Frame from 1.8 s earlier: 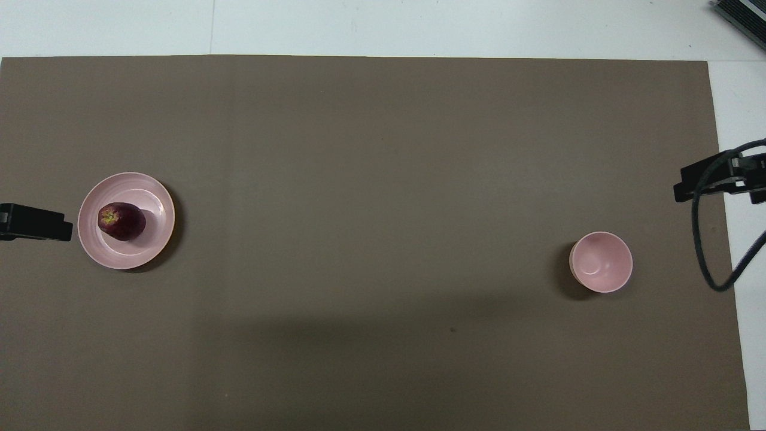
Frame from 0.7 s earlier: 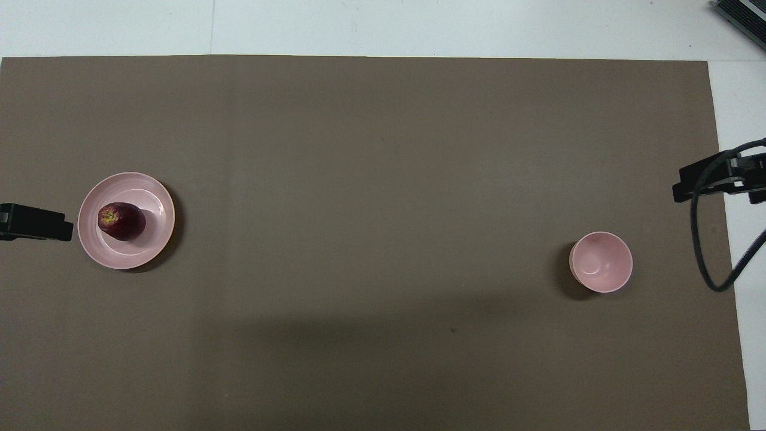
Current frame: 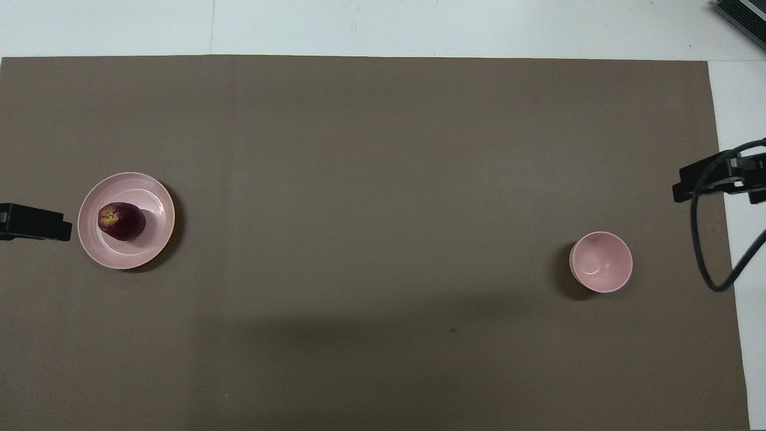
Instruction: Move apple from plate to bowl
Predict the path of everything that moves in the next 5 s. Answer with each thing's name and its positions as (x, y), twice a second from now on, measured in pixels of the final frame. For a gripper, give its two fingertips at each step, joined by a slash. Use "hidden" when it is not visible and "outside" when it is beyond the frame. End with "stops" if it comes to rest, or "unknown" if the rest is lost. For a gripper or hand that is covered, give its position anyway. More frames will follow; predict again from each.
dark red apple: (121, 220) (121, 220) (121, 220) (121, 220) (121, 220) (121, 220) (121, 220) (120, 221) (124, 216) (122, 210) (133, 186)
robot's left gripper: (61, 231)/outside (51, 230)/outside (57, 196)/outside (59, 178)/(2, 184) (113, 196)/(66, 201) (134, 217)/(90, 221) (138, 219)/(95, 223) (138, 217)/(99, 221) (139, 217)/(107, 219) (134, 201)/(103, 204) (143, 169)/(117, 177)
robot's right gripper: (751, 195)/(679, 194) (751, 195)/(679, 194) (751, 195)/(679, 194) (751, 195)/(679, 194) (750, 196)/(678, 194) (750, 196)/(678, 194) (750, 196)/(678, 195) (758, 199)/(687, 196) (760, 190)/(688, 189) (718, 184)/(652, 191) (682, 194)/(624, 206)

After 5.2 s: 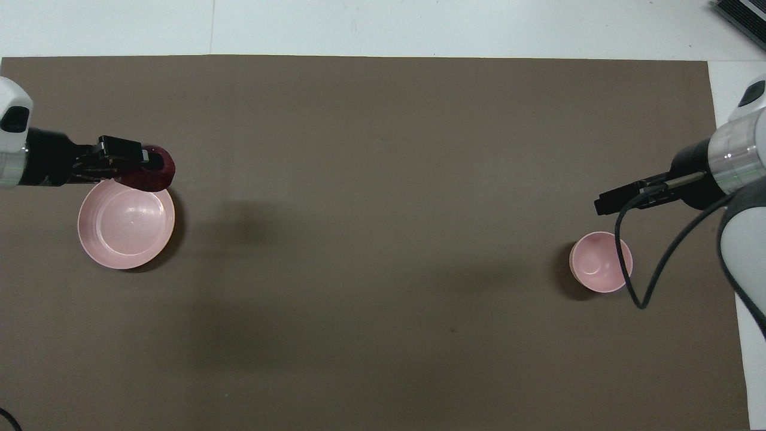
dark red apple: (145, 168) (155, 145) (195, 138) (252, 156) (319, 176) (348, 188) (370, 200) (376, 202) (381, 205) (383, 204) (406, 202)
robot's left gripper: (157, 160)/(134, 170) (162, 134)/(151, 151) (210, 126)/(204, 144) (296, 157)/(282, 170) (354, 174)/(334, 183) (371, 189)/(349, 196) (384, 192)/(360, 197) (395, 196)/(370, 201) (394, 196)/(370, 201) (391, 191)/(357, 203) (364, 186)/(327, 199)
robot's right gripper: (654, 194)/(600, 207) (592, 205)/(548, 197) (533, 221)/(489, 193) (490, 229)/(450, 184) (448, 234)/(420, 174) (429, 226)/(406, 163) (409, 233)/(386, 168) (396, 238)/(373, 172) (390, 233)/(371, 178) (393, 229)/(374, 176) (438, 225)/(406, 182)

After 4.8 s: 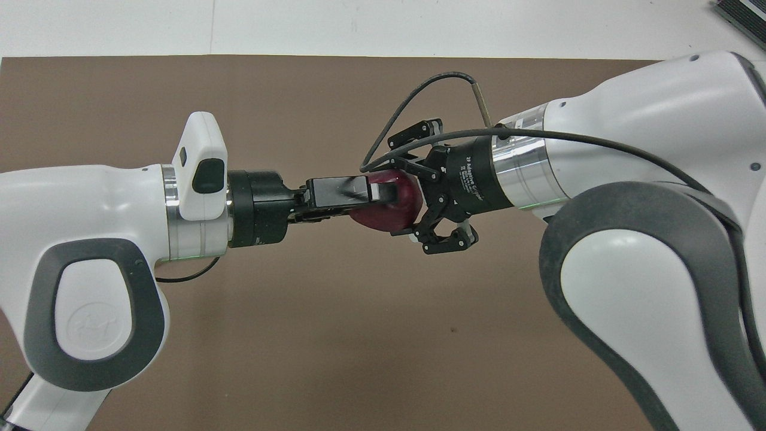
dark red apple: (385, 200) (438, 206) (512, 204) (584, 202) (599, 210) (604, 246) (604, 254) (599, 259) stops
robot's left gripper: (384, 187)/(350, 200) (313, 198)/(267, 210) (219, 207)/(165, 217) (126, 214)/(65, 221) (83, 213)/(13, 215) (73, 197)/(3, 199) (70, 188)/outside (63, 188)/outside (62, 189)/outside (73, 199)/(1, 200) (66, 198)/outside
robot's right gripper: (409, 225)/(387, 173) (485, 210)/(447, 179) (563, 192)/(518, 180) (611, 194)/(561, 188) (644, 223)/(597, 218) (621, 239)/(581, 233) (622, 251)/(585, 246) (611, 261)/(576, 256) (633, 252)/(587, 249) (673, 218)/(621, 218) (730, 199)/(667, 200)

